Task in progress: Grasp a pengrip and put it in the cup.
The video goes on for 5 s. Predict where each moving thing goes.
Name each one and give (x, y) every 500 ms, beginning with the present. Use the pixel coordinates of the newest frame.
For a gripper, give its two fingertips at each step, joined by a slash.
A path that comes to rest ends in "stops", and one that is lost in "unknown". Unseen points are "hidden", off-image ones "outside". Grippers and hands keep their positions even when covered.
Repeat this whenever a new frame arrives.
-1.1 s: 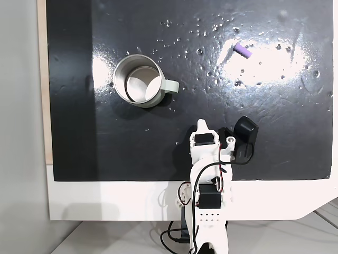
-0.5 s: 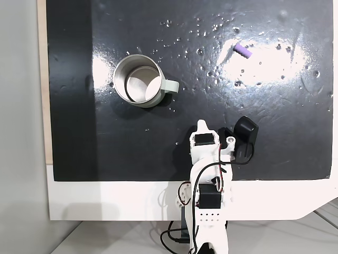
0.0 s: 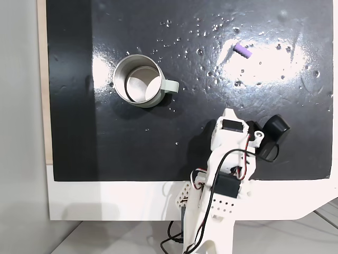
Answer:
purple pengrip: (242, 51) (242, 51) (242, 51) (242, 51) (242, 51) (242, 51) (242, 51) (242, 51) (242, 52) (237, 54) (219, 31)
gripper: (233, 108)/(233, 108) (243, 83)/(243, 83) (252, 71)/(252, 70) (254, 63)/(260, 52) (244, 68)/(254, 53) (247, 61)/(257, 45) (246, 59)/(256, 43) (243, 63)/(251, 47) (242, 64)/(245, 58) (241, 57)/(241, 57) (215, 33)/(215, 33)

